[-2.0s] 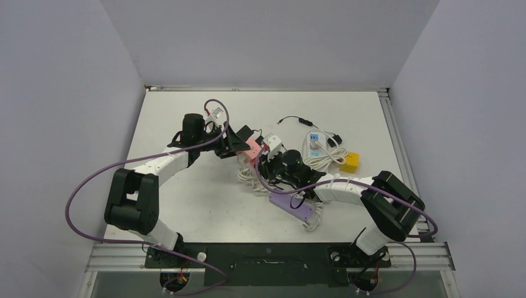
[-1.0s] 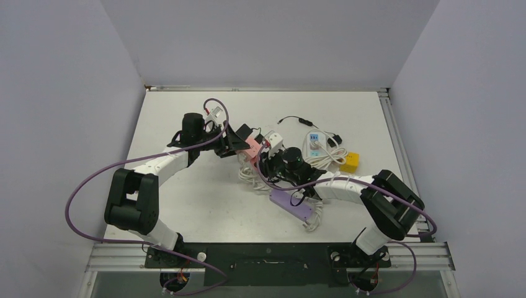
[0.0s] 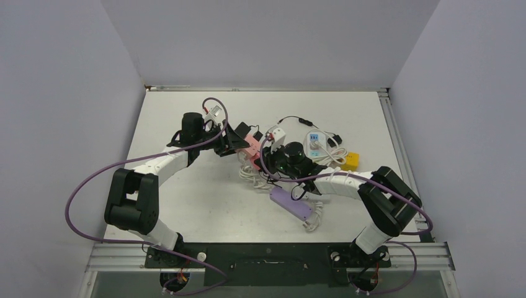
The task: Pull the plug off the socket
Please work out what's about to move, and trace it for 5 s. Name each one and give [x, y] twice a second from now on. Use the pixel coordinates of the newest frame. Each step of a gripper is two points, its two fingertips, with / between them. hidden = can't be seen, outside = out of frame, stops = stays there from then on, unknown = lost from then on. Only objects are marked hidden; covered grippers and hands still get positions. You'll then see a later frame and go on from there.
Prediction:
pink cube socket: [251, 146] [250, 146] [246, 144] [244, 143] [244, 143] [244, 143] [245, 144] [255, 148] [261, 168] [263, 181] [261, 184]
pink plug: [257, 161] [260, 160] [267, 157] [273, 156] [307, 143] [320, 143] [311, 152] [297, 150] [291, 150] hidden hidden
large black power adapter: [242, 130] [242, 131] [237, 128] [235, 128] [235, 128] [235, 128] [237, 128] [248, 130] [258, 149] [264, 162] [264, 166]
small black plug adapter: [257, 135] [256, 136] [251, 133] [250, 133] [249, 133] [249, 133] [252, 133] [263, 137] [272, 158] [278, 172] [277, 178]
bundled white socket cord: [252, 175] [251, 175] [249, 173] [248, 173] [247, 173] [247, 173] [248, 173] [251, 175] [249, 189] [251, 198] [250, 201]
robot's left gripper: [242, 149]/[248, 145] [242, 150]/[248, 146] [240, 147]/[246, 143] [236, 146]/[243, 141] [236, 146]/[242, 142] [236, 146]/[242, 142] [237, 146]/[244, 142] [248, 147]/[254, 147] [253, 164]/[258, 169] [259, 174]/[262, 180] [259, 180]/[261, 188]
robot's right gripper: [256, 161]/[258, 159] [254, 164]/[257, 162] [263, 160]/[265, 159] [269, 159]/[271, 157] [306, 142]/[309, 142] [319, 143]/[323, 144] [316, 144]/[329, 148] [298, 141]/[315, 139] [277, 152]/[285, 141] [263, 164]/[266, 151] [262, 177]/[262, 168]

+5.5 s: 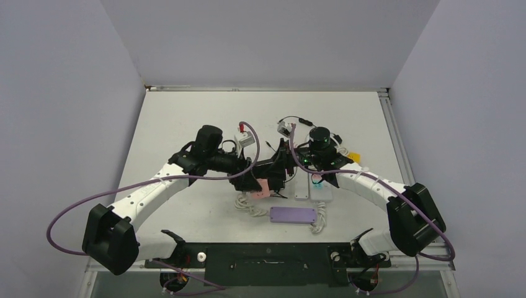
pink cube socket: [260, 188] [252, 177] [254, 176] [256, 178] [258, 181] [262, 184] stops
large black power adapter: [265, 170] [261, 165] [263, 169] [265, 169] [268, 172] [272, 177] stops
bundled white socket cord: [250, 205] [251, 196] [252, 193] [253, 192] [255, 194] [256, 196] stops
robot's left gripper: [257, 177]/[262, 188] [238, 146]/[252, 152] [244, 163]/[253, 159] [250, 174]/[257, 170] [254, 176]/[260, 173] [259, 182]/[264, 180] [259, 183]/[264, 181] stops
robot's right gripper: [261, 175]/[261, 170] [256, 170]/[260, 166] [258, 173]/[265, 170] [261, 173]/[268, 171] [263, 175]/[270, 173] [268, 171]/[289, 166] [274, 159]/[288, 155] [272, 167]/[287, 163] [263, 175]/[277, 168] [263, 180]/[275, 172] [265, 184]/[275, 176]

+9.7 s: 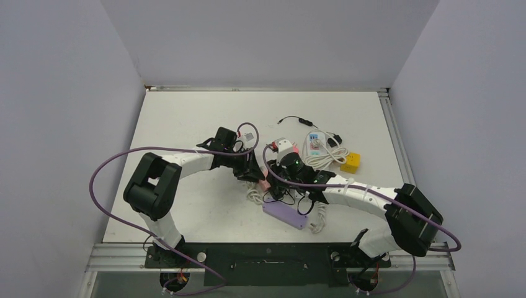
pink cube socket: [264, 182] [264, 183] [263, 174] [263, 169] [261, 171] stops
small black plug adapter: [277, 192] [277, 192] [273, 186] [271, 183] stops
purple power strip: [285, 214] [285, 214] [278, 214] [273, 213] stops
robot's left gripper: [260, 181]/[264, 179] [261, 181]/[265, 180] [247, 165]/[259, 162] [253, 172]/[264, 167] [258, 171]/[266, 165] [258, 174]/[264, 169] stops
robot's right gripper: [267, 179]/[273, 176] [267, 180]/[273, 177] [273, 171]/[278, 170] [270, 165]/[275, 164] [268, 165]/[273, 164] [265, 169]/[270, 167] stops

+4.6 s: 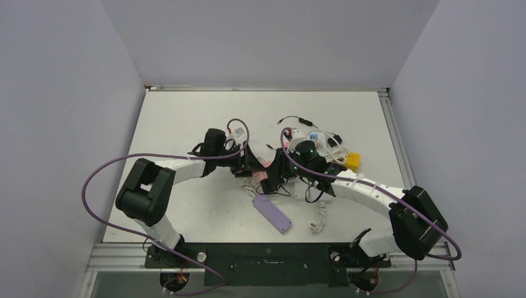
pink cube socket: [260, 172] [259, 173] [260, 172] [257, 173] [259, 171] [257, 166] [253, 159] [249, 155] stops
large black power adapter: [275, 169] [274, 169] [274, 169] [271, 169] [276, 165] [285, 163] [285, 165] [284, 165] hidden hidden hidden
small black plug adapter: [268, 185] [268, 186] [268, 185] [265, 185] [263, 185] [262, 180] [259, 172] [256, 168] stops
purple power strip: [272, 214] [271, 214] [271, 213] [271, 213] [271, 213] [269, 210] [265, 204] stops
bundled white socket cord: [249, 189] [248, 189] [248, 188] [248, 188] [247, 187] [245, 183] [243, 177] [242, 174] stops
robot's left gripper: [257, 174]/[264, 170] [257, 175]/[263, 172] [256, 174]/[263, 170] [253, 174]/[261, 171] [253, 174]/[260, 171] [249, 169]/[255, 164] [247, 164]/[252, 159] [243, 160]/[248, 155] stops
robot's right gripper: [268, 169]/[273, 168] [266, 173]/[272, 171] [268, 170]/[273, 168] [264, 171]/[270, 169] [263, 164]/[269, 162] [284, 155]/[289, 154] [278, 158]/[292, 156] [258, 167]/[273, 157] [250, 173]/[261, 164] [249, 175]/[256, 168] [249, 174]/[255, 170]

